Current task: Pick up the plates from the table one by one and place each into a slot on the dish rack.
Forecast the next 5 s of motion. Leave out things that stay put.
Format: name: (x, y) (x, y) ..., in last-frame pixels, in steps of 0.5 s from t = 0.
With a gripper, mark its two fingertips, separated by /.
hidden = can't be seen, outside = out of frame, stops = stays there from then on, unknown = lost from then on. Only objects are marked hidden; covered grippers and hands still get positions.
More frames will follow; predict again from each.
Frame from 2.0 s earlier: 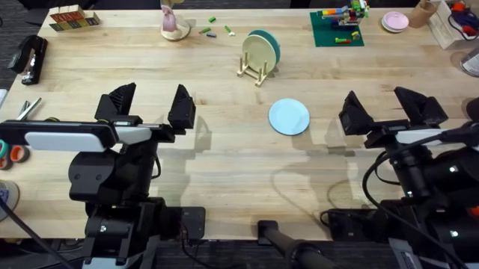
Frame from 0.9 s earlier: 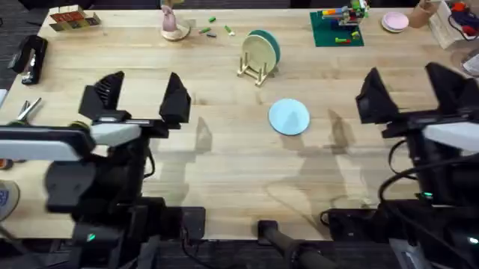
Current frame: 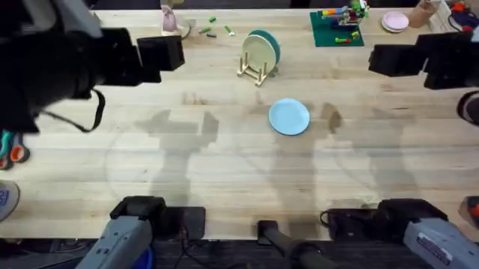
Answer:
robot's left gripper: (117, 44)/(168, 44) (143, 68)/(185, 67) (168, 71)/(181, 70) (199, 67)/(200, 67) (238, 55)/(238, 55) (274, 59)/(275, 59) (278, 86)/(278, 86) (285, 91)/(285, 91) (283, 103)/(283, 103) (282, 114)/(282, 114) (282, 118)/(282, 118)
robot's right gripper: (377, 56)/(427, 53) (359, 67)/(402, 66) (360, 66)/(402, 65) (360, 66)/(402, 65) (360, 66)/(402, 66) stops

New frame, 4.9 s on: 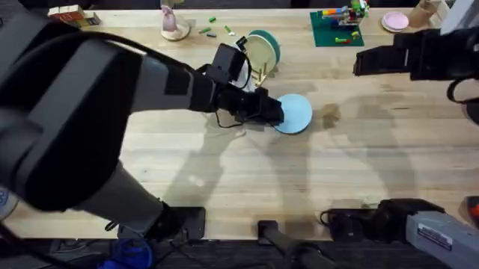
light blue plate: (293, 114) (294, 114) (294, 114) (295, 114) (296, 114) (296, 114) (295, 113) (296, 112) (314, 94) (327, 54) (320, 33)
robot's left gripper: (281, 118)/(281, 118) (283, 118)/(283, 118) (283, 118)/(283, 118) (283, 117)/(283, 117) (283, 117)/(283, 117) (283, 117)/(283, 117) (283, 117)/(283, 117) (283, 117)/(283, 117) (274, 101)/(274, 101) (237, 97)/(237, 97) (220, 67)/(220, 67)
robot's right gripper: (359, 70)/(402, 69) (359, 70)/(402, 69) (343, 75)/(379, 77) (317, 91)/(341, 94) (304, 104)/(323, 109) (294, 109)/(310, 113) (299, 111)/(300, 111) (300, 111)/(300, 111) (321, 94)/(321, 94) (336, 49)/(336, 49) (327, 28)/(327, 28)

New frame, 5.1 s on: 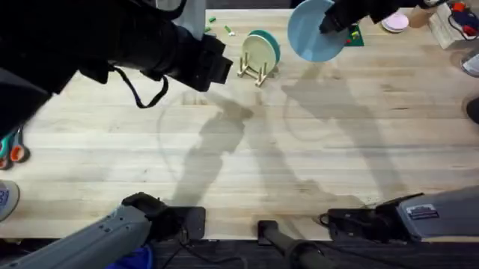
light blue plate: (317, 30) (314, 22) (311, 7) (296, 0) (292, 0) (283, 4) (264, 13) (261, 20) (258, 27) (255, 34) (253, 40)
robot's left gripper: (219, 67)/(219, 67) (199, 57)/(240, 77) stops
robot's right gripper: (325, 27)/(325, 27) (320, 20)/(320, 20) (318, 5)/(318, 5) outside outside outside (271, 10)/(271, 10) (263, 19)/(263, 19) (261, 22)/(261, 22) (259, 31)/(259, 31) (257, 40)/(257, 40)

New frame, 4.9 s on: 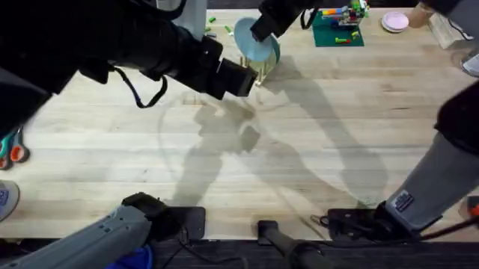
light blue plate: (253, 40) (252, 43) (253, 49) (254, 51) (254, 53) (254, 61) stops
robot's right gripper: (258, 36)/(258, 36) (256, 40)/(256, 40) (257, 44)/(257, 44) (257, 47)/(258, 47) (257, 48)/(258, 47) (256, 49)/(259, 46) (257, 49)/(261, 45) (264, 44)/(284, 19) (274, 51)/(297, 21) (289, 51)/(315, 17) (311, 86)/(341, 54)

